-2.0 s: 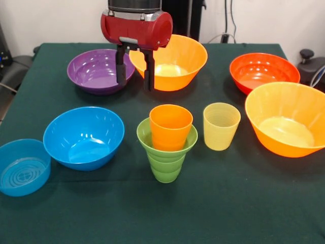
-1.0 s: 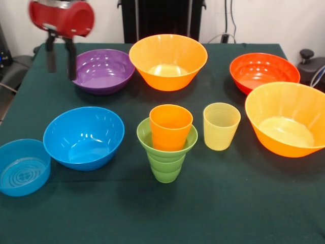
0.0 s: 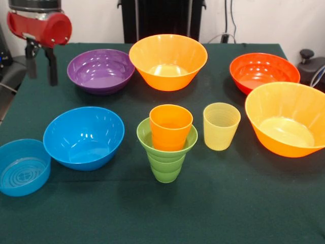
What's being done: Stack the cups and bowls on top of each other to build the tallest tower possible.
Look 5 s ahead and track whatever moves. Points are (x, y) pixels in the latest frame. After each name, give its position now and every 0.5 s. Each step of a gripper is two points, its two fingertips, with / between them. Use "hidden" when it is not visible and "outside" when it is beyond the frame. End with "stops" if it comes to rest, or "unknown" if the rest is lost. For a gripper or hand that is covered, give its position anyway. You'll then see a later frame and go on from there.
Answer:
gripper: (51, 80)/(36, 74) (83, 97)/(67, 92) (99, 107)/(82, 104) (85, 108)/(70, 105) (66, 102)/(52, 99) (53, 111)/(39, 107) (41, 128)/(27, 123) (29, 134)/(17, 129) (21, 140)/(9, 135) (20, 148)/(9, 142) (20, 154)/(9, 148)

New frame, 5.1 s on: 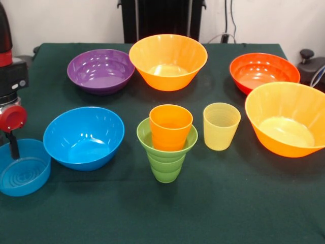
translucent blue bowl: (20, 167) (13, 158) (12, 155) (11, 158) (12, 158) (17, 155) (24, 144) (31, 127) (29, 114) (24, 100) (22, 90)
glossy opaque blue bowl: (84, 138) (84, 138) (84, 138) (84, 138) (84, 138) (86, 138) (93, 134) (102, 129) (99, 131) (88, 136) (87, 136)
gripper: (21, 155)/(10, 149) (21, 152)/(10, 145) (22, 151)/(11, 144) (21, 151)/(10, 144) (8, 145)/(8, 145) (10, 145)/(10, 145) (10, 140)/(10, 140) (11, 123)/(11, 123) (15, 106)/(15, 106) (9, 91)/(9, 91) (5, 83)/(5, 83)

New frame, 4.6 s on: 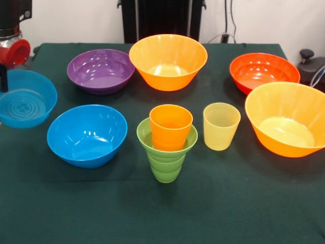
translucent blue bowl: (21, 98) (22, 88) (11, 72) (13, 66) (21, 67) (28, 68) (47, 70) (82, 73) (114, 75) (129, 75) (133, 74)
gripper: (6, 88)/(6, 88) (4, 80)/(4, 80) outside outside outside (0, 59)/(0, 59) (16, 62)/(16, 62) (48, 67)/(48, 67) (83, 71)/(83, 71) (99, 70)/(99, 70) (97, 68)/(97, 68)

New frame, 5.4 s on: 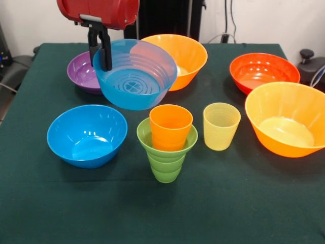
translucent blue bowl: (135, 74) (144, 77) (147, 83) (140, 83) (141, 83) (148, 83) (147, 87) (146, 95) (160, 105) (172, 114) (173, 111)
gripper: (101, 68)/(101, 68) (111, 70)/(111, 70) (113, 76)/(113, 76) (106, 77)/(106, 77) (103, 77)/(103, 77) (110, 75)/(110, 75) (109, 75)/(109, 75) (104, 83)/(104, 83) (125, 97)/(125, 97) (135, 105)/(135, 105) (135, 104)/(135, 104)

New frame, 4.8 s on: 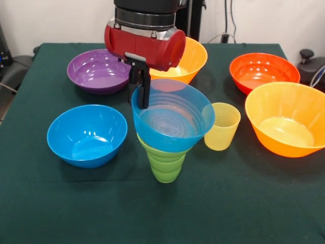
translucent blue bowl: (173, 115) (173, 104) (174, 98) (175, 97) (177, 97) (178, 97) (179, 97) (180, 99) (181, 99) (179, 96) (170, 95)
gripper: (136, 106)/(136, 106) (135, 96)/(135, 96) (136, 90)/(136, 90) (138, 87)/(138, 87) (142, 87)/(142, 87) (145, 87)/(145, 87) (145, 88)/(145, 88) (145, 90)/(145, 90) (147, 90)/(147, 90) (147, 89)/(147, 89) (141, 86)/(141, 86)

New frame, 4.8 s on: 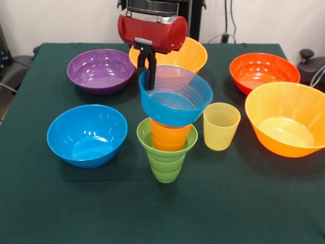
translucent blue bowl: (175, 95) (162, 96) (168, 98) (174, 101) (180, 100) (180, 98) (179, 98) (178, 97) (178, 97) (173, 97) (164, 97)
gripper: (144, 86)/(144, 86) (134, 86)/(134, 86) (131, 90)/(131, 90) (142, 93)/(142, 93) (149, 94)/(149, 94) (151, 91)/(151, 91) (150, 91)/(150, 91) (150, 90)/(150, 90) (150, 90)/(150, 90) (148, 90)/(148, 90) (137, 90)/(137, 90)

